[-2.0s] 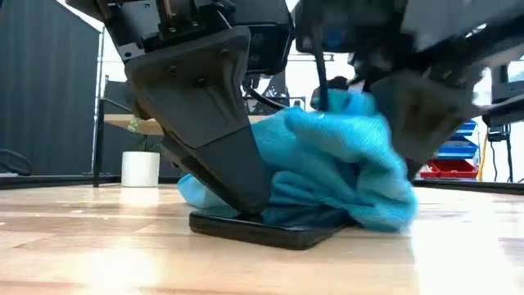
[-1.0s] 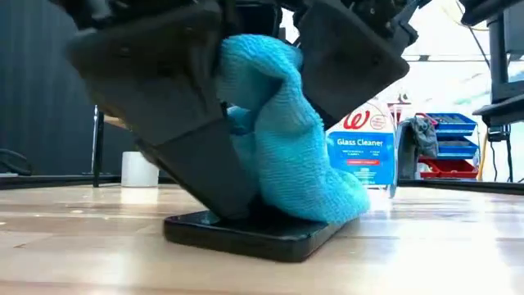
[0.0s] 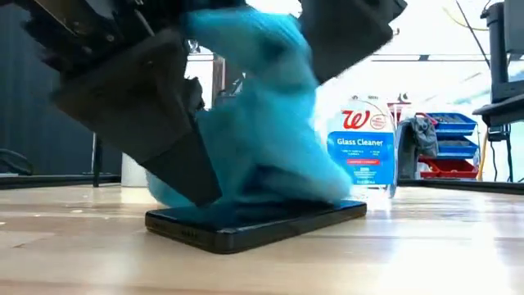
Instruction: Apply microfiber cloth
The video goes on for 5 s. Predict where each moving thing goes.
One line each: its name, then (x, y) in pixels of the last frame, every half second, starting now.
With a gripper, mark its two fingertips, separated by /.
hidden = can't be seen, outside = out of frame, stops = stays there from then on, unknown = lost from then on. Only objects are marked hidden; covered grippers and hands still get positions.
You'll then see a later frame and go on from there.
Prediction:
black smartphone: (257, 220) (263, 220) (269, 220) (269, 220) (265, 220) (263, 220) (263, 224) (273, 224) (285, 220) stops
blue microfiber cloth: (255, 127) (252, 148) (260, 166) (331, 160) (369, 134) (407, 148) (364, 170) (301, 170) (268, 167) (270, 177) (327, 137)
left gripper: (210, 204)/(215, 198) (222, 211)/(227, 205) (232, 217)/(237, 211) (227, 205)/(234, 199) (202, 145)/(212, 138) (180, 172)/(189, 165) (187, 216)/(193, 209) (205, 191)/(212, 183) (218, 147)/(225, 140) (213, 153)/(220, 146) (218, 157)/(226, 150)
right gripper: (282, 111)/(277, 102) (287, 155)/(282, 146) (308, 192)/(303, 182) (377, 172)/(369, 164) (421, 90)/(412, 82) (450, 129)/(442, 119) (407, 187)/(399, 176) (354, 150)/(372, 148) (331, 85)/(386, 96) (311, 137)/(332, 137) (359, 90)/(353, 82)

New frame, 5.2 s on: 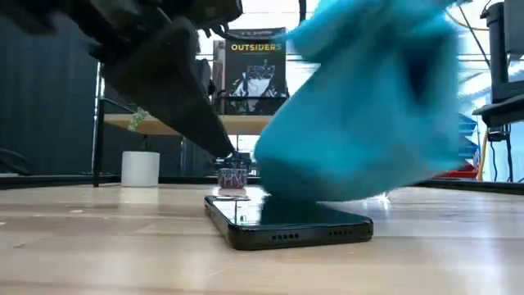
black smartphone: (285, 220) (287, 220) (290, 220) (296, 220) (306, 219) (315, 219) (327, 216) (325, 216) (309, 215) stops
blue microfiber cloth: (364, 107) (363, 138) (361, 169) (350, 184) (333, 187) (315, 190) (446, 186) (495, 173) (491, 183) stops
left gripper: (223, 157)/(231, 151) (240, 176)/(247, 171) (257, 196)/(262, 191) (267, 203)/(272, 199) (273, 204)/(278, 200) (278, 204)/(283, 200) (286, 204)/(291, 197) (280, 183)/(286, 176) (253, 90)/(259, 84) (231, 126)/(239, 120) (221, 202)/(236, 191)
right gripper: (401, 29)/(393, 20) (356, 89)/(349, 80) (311, 150)/(304, 139) (294, 175)/(288, 163) (297, 178)/(289, 164) (299, 180)/(291, 166) (437, 185)/(427, 173) (516, 170)/(506, 162) outside (386, 202)/(391, 193) (366, 208)/(373, 198)

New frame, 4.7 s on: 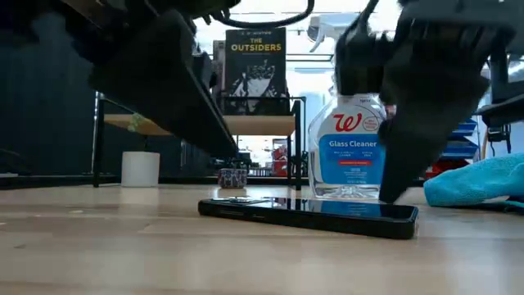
black smartphone: (309, 215) (309, 215) (322, 200) (334, 185) (319, 158) (301, 160) (300, 178) (302, 192) (305, 205) stops
left gripper: (226, 159)/(235, 153) (218, 230)/(237, 216) (238, 226)/(252, 213) (257, 222)/(266, 210) (240, 159)/(247, 151) (221, 125)/(229, 117) (218, 129)/(227, 120) (218, 129)/(227, 120) (218, 129)/(227, 120) (252, 129)/(259, 123) (235, 190)/(241, 184)
right gripper: (386, 202)/(391, 193) (354, 211)/(360, 202) (343, 209)/(346, 207) (333, 206)/(332, 213) (337, 190)/(331, 188) (340, 190)/(332, 180) (344, 195)/(332, 185) (351, 191)/(334, 183) (359, 188)/(337, 180) (460, 123)/(427, 126) (419, 175)/(404, 171)

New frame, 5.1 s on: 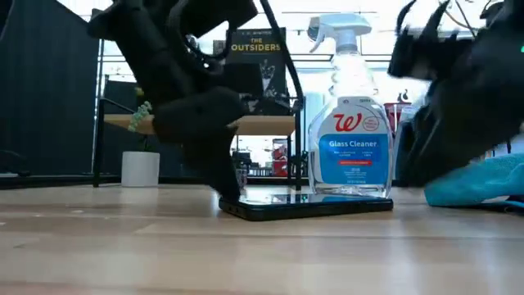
black smartphone: (305, 205) (337, 214) (277, 218) (269, 219) (264, 220) (264, 220) (250, 218) (246, 216) (251, 215) (254, 211) (248, 210)
left gripper: (232, 202)/(237, 197) (278, 193)/(289, 184) (232, 201)/(240, 194) (231, 199)/(238, 194) (229, 196)/(236, 191) (231, 192)/(238, 187) (221, 197)/(228, 192) (229, 195)/(235, 190) (221, 174)/(226, 170) (213, 202)/(219, 197) (203, 182)/(211, 176)
right gripper: (411, 185)/(400, 180) (362, 205)/(350, 195) (378, 188)/(357, 185) (343, 197)/(318, 185) (316, 205)/(289, 187) (335, 224)/(303, 196) (347, 227)/(320, 193) (329, 196)/(307, 172) (312, 228)/(296, 192) (342, 213)/(326, 181) (442, 158)/(410, 145)

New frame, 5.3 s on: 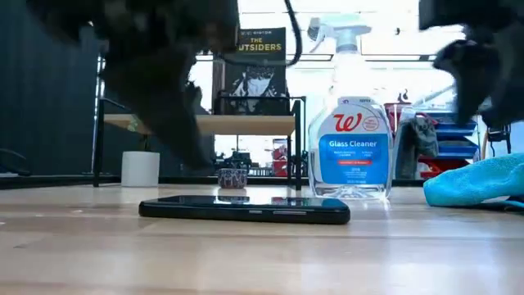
black smartphone: (244, 209) (254, 210) (263, 210) (264, 210) (273, 210) (280, 210) (287, 210) (296, 211) stops
blue microfiber cloth: (491, 183) (493, 186) (456, 152) (367, 173) (342, 189) (394, 174) (370, 169) (355, 177) (410, 179) (374, 170) (346, 183)
left gripper: (196, 170)/(206, 164) (192, 199)/(200, 194) (202, 201)/(209, 197) (211, 202)/(218, 197) (223, 202)/(230, 197) (229, 203)/(236, 197) (236, 204)/(243, 198) (242, 205)/(249, 199) stops
right gripper: (501, 125)/(460, 123) (522, 170)/(518, 165) (478, 154)/(468, 145) (344, 179)/(337, 168) (306, 196)/(301, 185) (368, 163)/(362, 153) (332, 151)/(327, 141) (310, 176)/(306, 166) (396, 181)/(389, 171) (350, 136)/(343, 127) (303, 157)/(297, 147)

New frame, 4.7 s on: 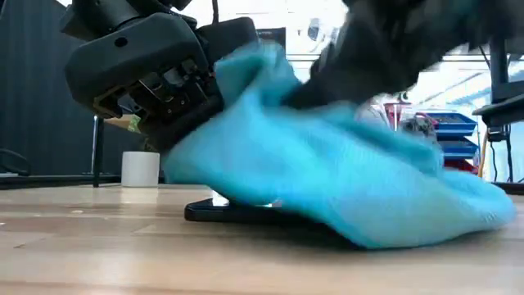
blue microfiber cloth: (332, 164) (356, 195) (409, 149) (463, 102) (479, 160) (477, 166) (468, 186) stops
left gripper: (241, 203)/(248, 197) (243, 204)/(250, 198) (244, 154)/(250, 148) (245, 103)/(251, 98) (198, 60)/(204, 55) (192, 61)/(198, 54) (193, 64)/(200, 58) (200, 65)/(207, 60) (172, 70)/(192, 61) (148, 68)/(165, 69) (133, 60)/(132, 82)
right gripper: (288, 110)/(282, 101) (313, 188)/(308, 178) (396, 131)/(388, 122) (479, 74)/(469, 66) (514, 143)/(504, 133) (458, 79)/(448, 49) (426, 3)/(439, 60) (411, 39)/(433, 82) (409, 64)/(430, 102) (410, 73)/(431, 109) (410, 73)/(433, 108)

